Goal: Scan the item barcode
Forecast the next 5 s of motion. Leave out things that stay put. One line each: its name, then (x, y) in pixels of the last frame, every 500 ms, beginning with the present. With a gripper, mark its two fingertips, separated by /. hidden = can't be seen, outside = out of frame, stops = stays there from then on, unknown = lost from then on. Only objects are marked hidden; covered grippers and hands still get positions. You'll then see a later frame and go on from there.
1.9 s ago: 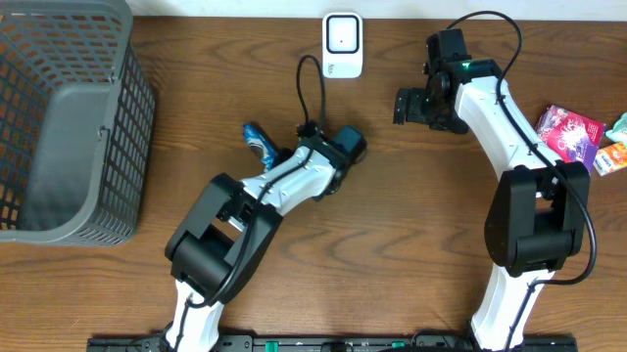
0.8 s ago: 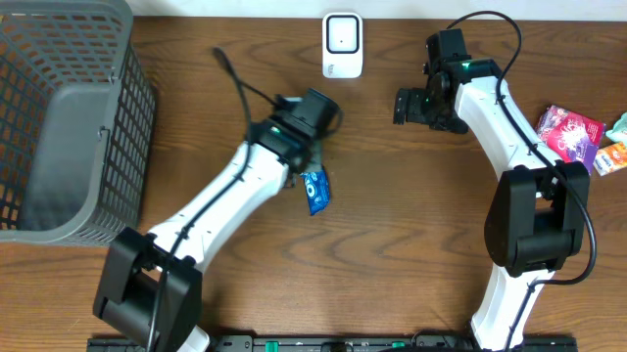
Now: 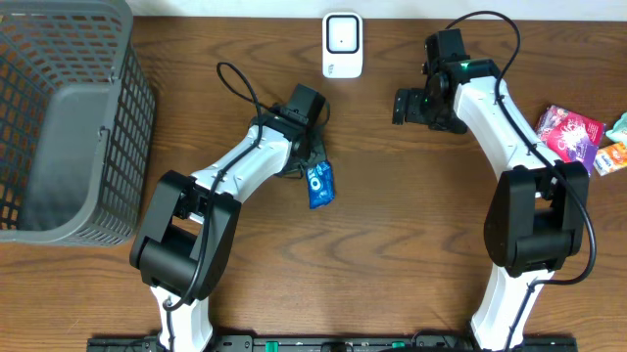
left gripper: (322, 156)/(302, 166) (328, 168)/(304, 178) (334, 179)/(306, 190) (340, 193)/(310, 203) (329, 172)/(303, 183) (334, 179)/(308, 189) (339, 183)/(313, 190) (332, 164)/(310, 168) (338, 151)/(315, 153) (330, 147)/(308, 149) (329, 166)/(306, 171)

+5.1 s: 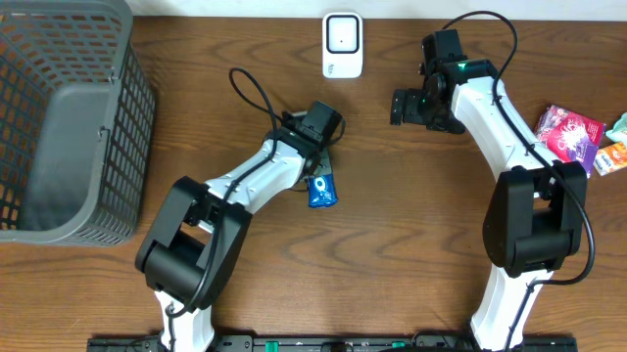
blue Oreo packet: (318, 164) (321, 163) (321, 163) (324, 162) (326, 159) (311, 141) (290, 92) (311, 82) (309, 169) (300, 173) (300, 173)
left gripper: (328, 170)/(306, 176) (319, 144)/(304, 158) (298, 123)/(302, 153) (321, 143)/(321, 170) (323, 144)/(325, 170) (316, 130)/(312, 153) (314, 91)/(303, 108) (331, 84)/(322, 102) (331, 153)/(323, 171) (311, 144)/(307, 165) (300, 125)/(304, 149)

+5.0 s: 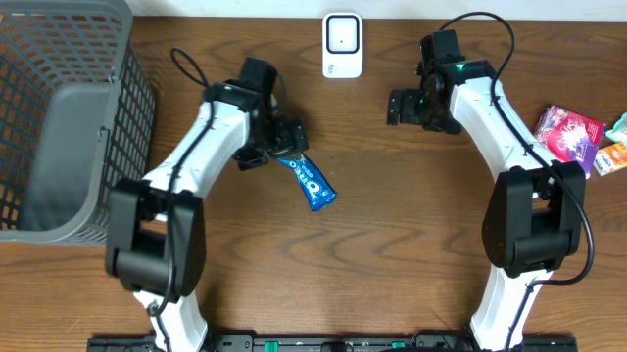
blue Oreo packet: (300, 173) (306, 168) (311, 163) (311, 164) (311, 164) (318, 151) (332, 129) (345, 107) (357, 49) (336, 54) (383, 60)
left gripper: (300, 125)/(304, 149) (303, 121)/(304, 142) (299, 115)/(298, 135) (268, 105)/(271, 128) (236, 94)/(243, 120) (223, 90)/(232, 117) stops
right gripper: (388, 123)/(393, 92) (377, 127)/(381, 96) (362, 133)/(367, 102) (338, 149)/(341, 120) (313, 166)/(315, 138) (311, 157)/(314, 132) (325, 132)/(331, 110) (339, 108)/(347, 88) (352, 59)/(359, 37) (327, 71)/(331, 48) (372, 71)/(377, 50)

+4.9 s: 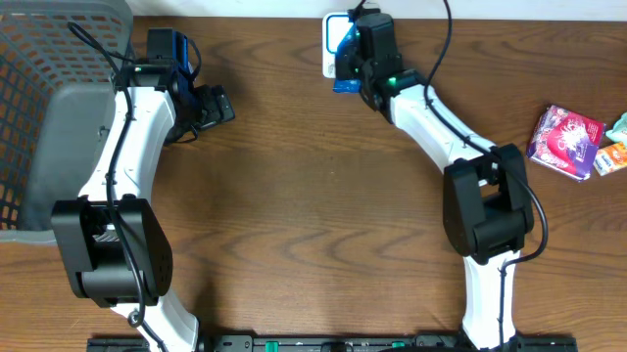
blue Oreo packet: (349, 57) (518, 71) (580, 120) (612, 145) (621, 189) stops
right gripper: (339, 72)/(343, 51) (505, 66)/(511, 49) (572, 108)/(585, 117) (609, 129)/(621, 141) (617, 125)/(625, 139) (614, 121)/(625, 113) (552, 149)/(567, 135) (490, 177)/(509, 156) (447, 196)/(474, 173) (432, 203)/(474, 181) (417, 209)/(474, 190)

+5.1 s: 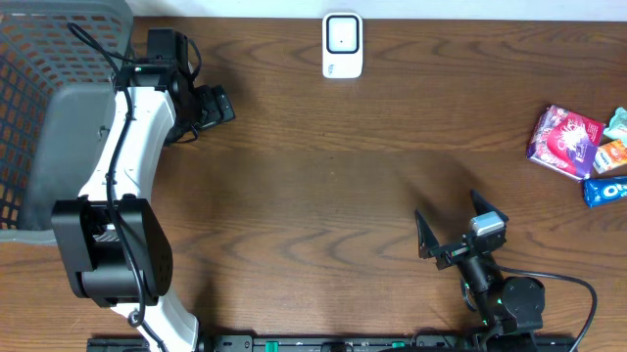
left gripper: (223, 90)/(232, 117) (223, 90)/(232, 117) (223, 90)/(232, 117) (223, 90)/(232, 117) (223, 90)/(232, 117) (223, 90)/(232, 117) (221, 90)/(230, 117) (198, 114)/(222, 135) (149, 175)/(211, 180) (146, 194)/(212, 194) (157, 194)/(215, 193)
right gripper: (416, 210)/(472, 191) (431, 207)/(488, 193) (442, 203)/(500, 195) (447, 201)/(506, 195) stops

